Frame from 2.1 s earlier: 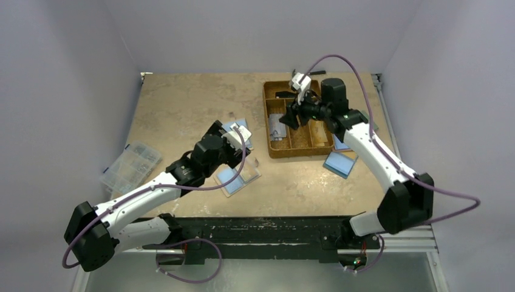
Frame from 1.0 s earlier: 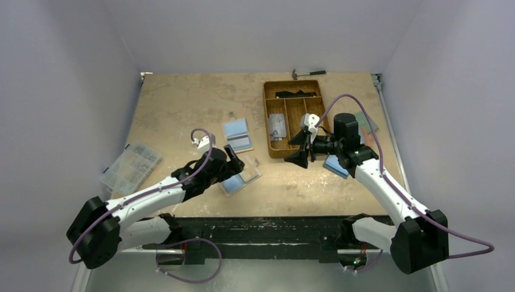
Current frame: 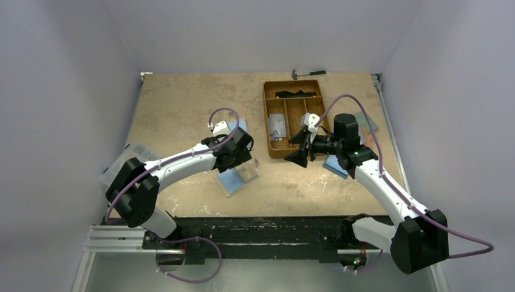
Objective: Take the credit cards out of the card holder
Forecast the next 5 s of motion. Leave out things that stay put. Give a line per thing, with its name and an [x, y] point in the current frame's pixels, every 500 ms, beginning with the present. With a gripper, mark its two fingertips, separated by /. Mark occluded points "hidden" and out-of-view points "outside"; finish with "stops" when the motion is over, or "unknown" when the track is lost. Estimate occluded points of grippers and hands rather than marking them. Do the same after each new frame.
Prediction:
beige card holder with blue sleeves: [238, 177] [238, 177] [238, 177] [238, 177] [238, 177] [237, 179] [235, 183] [233, 187] stops
gold credit card: [248, 172] [248, 172] [248, 172] [248, 172] [248, 172] [245, 175] [243, 180] stops
robot's left gripper: [230, 165]/[245, 157] [231, 166]/[246, 160] [236, 166]/[249, 160] [239, 167]/[252, 161] [237, 169]/[250, 164] [237, 171]/[246, 167] [235, 177]/[245, 173] [228, 179]/[241, 175] [224, 184]/[237, 181] [228, 187]/[235, 184] [228, 188]/[235, 185]
robot's right gripper: [284, 157]/[288, 142] [284, 157]/[289, 142] [284, 157]/[289, 142] [284, 157]/[289, 142] [284, 157]/[289, 142] [284, 158]/[288, 142] [273, 169]/[275, 159] [263, 172]/[265, 168] [252, 170]/[253, 169] [243, 174]/[243, 174] [243, 177]/[245, 176]

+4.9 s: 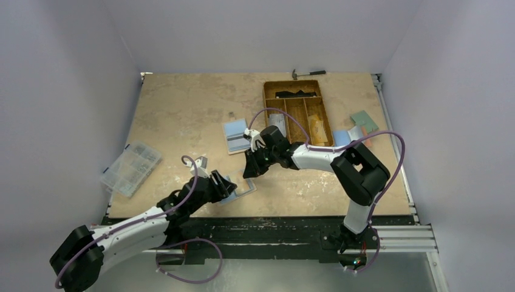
beige card holder with blue sleeves: [234, 187] [234, 187] [232, 188] [231, 188] [231, 188] [231, 188] [231, 189] [234, 187] [239, 185] [245, 193] [245, 192]
gold credit card: [242, 184] [242, 185] [240, 186] [239, 187] [239, 187] [239, 187] [239, 187] [242, 186] [248, 187] [253, 196] [253, 195]
robot's left gripper: [229, 188]/[236, 185] [230, 184]/[235, 182] [228, 187]/[234, 184] [228, 187]/[238, 183] [228, 188]/[237, 183] [230, 188]/[237, 184] [232, 188]/[232, 188] [237, 185]/[237, 185] [242, 186]/[242, 186] [244, 183]/[244, 183] [239, 193]/[243, 194]
robot's right gripper: [243, 177]/[245, 176] [243, 180]/[246, 178] [241, 185]/[243, 183] [239, 187]/[240, 186] [240, 186]/[242, 185] [242, 185]/[244, 184] [242, 185]/[243, 185] [247, 182]/[249, 179] [254, 175]/[254, 167] [256, 179]/[255, 169] [260, 179]/[258, 168]

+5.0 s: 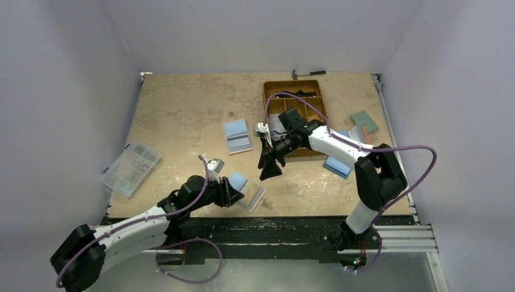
robot's left gripper: [239, 193]/[244, 195] [240, 187]/[251, 192] [242, 189]/[253, 196] [244, 189]/[256, 196] [244, 189]/[258, 197] [244, 191]/[256, 197] [238, 191]/[249, 194] stops
robot's right gripper: [260, 179]/[258, 168] [261, 180]/[259, 169] [263, 177]/[261, 166] [263, 178]/[261, 167] [264, 178]/[262, 167] [264, 178]/[262, 167] [264, 178]/[262, 167] [255, 179]/[255, 178] [254, 184]/[254, 184] stops

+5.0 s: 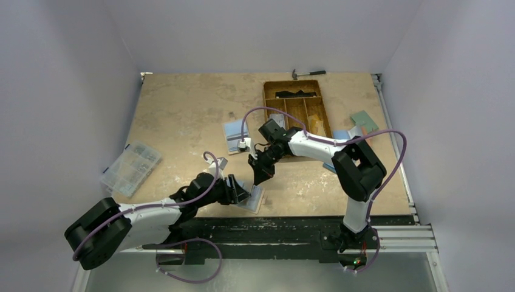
beige card holder with blue sleeves: [243, 195] [244, 196] [243, 197] [243, 197] [243, 198] [242, 198] [239, 198] [238, 197] [236, 196] [235, 185] [238, 175]
gold credit card: hidden hidden hidden hidden hidden [239, 195] [237, 195] [234, 194] [233, 192] [235, 181] [239, 173]
robot's left gripper: [242, 195]/[250, 195] [243, 195]/[251, 195] [241, 196]/[248, 195] [242, 196]/[249, 196] [240, 196]/[251, 194] [238, 196]/[244, 194] [234, 196]/[240, 195] [231, 196]/[236, 195] [231, 196]/[231, 196] [236, 181]/[236, 181] [239, 176]/[239, 176]
robot's right gripper: [254, 185]/[254, 184] [256, 185]/[256, 185] [255, 186]/[255, 186] [253, 187]/[253, 186] [244, 186]/[244, 186] [244, 188]/[244, 187] [245, 190]/[245, 189] [246, 192]/[246, 191] [246, 191]/[246, 190] [244, 192]/[243, 187] [248, 182]/[247, 177]

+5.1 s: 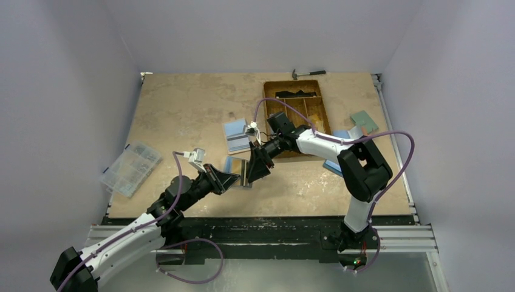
beige card holder with blue sleeves: [239, 172] [241, 172] [242, 172] [243, 174] [240, 176] [234, 179] [224, 189] [227, 189] [228, 193] stops
gold credit card: [240, 170] [242, 170] [242, 169] [243, 174] [243, 176] [244, 177] [252, 170] [273, 136] hidden [320, 139] [320, 139]
robot's left gripper: [239, 175]/[239, 175] [244, 176]/[244, 176] [241, 174]/[243, 174] [237, 175]/[237, 175] [236, 177]/[236, 177] [231, 178]/[231, 178] [222, 180]/[222, 180] [222, 187]/[222, 187] [226, 190]/[226, 190] stops
robot's right gripper: [248, 181]/[246, 177] [249, 181]/[247, 179] [248, 178]/[248, 178] [250, 181]/[250, 181] [249, 182]/[249, 182] [250, 183]/[250, 183] [255, 179]/[255, 179] [286, 133]/[286, 133] [320, 112]/[320, 112] [323, 115]/[323, 115] [324, 113]/[324, 113]

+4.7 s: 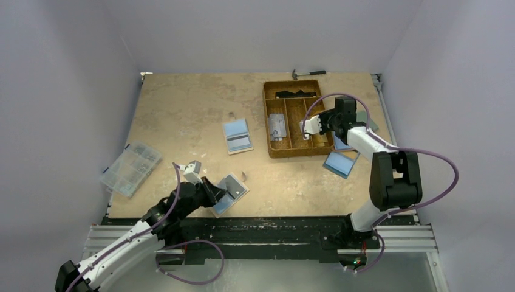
beige card holder with blue sleeves: [228, 194] [228, 194] [231, 195] [240, 195] [249, 195] stops
gold credit card: [320, 139] [320, 139] [320, 139] hidden hidden hidden [317, 128] stops
robot's left gripper: [227, 192]/[227, 192] [226, 193]/[226, 193] [226, 193]/[226, 193] [232, 192]/[232, 192] [247, 190]/[247, 190] [257, 179]/[257, 179] [230, 190]/[235, 188] [220, 185]/[233, 181] [228, 184]/[240, 180] [232, 186]/[242, 183] [234, 191]/[244, 189]
robot's right gripper: [325, 113]/[325, 113] [325, 115]/[324, 113] [329, 116]/[328, 107] [322, 123]/[324, 104] [283, 171]/[281, 153] [274, 174]/[274, 164] [267, 181]/[267, 172] [264, 184]/[264, 180] stops

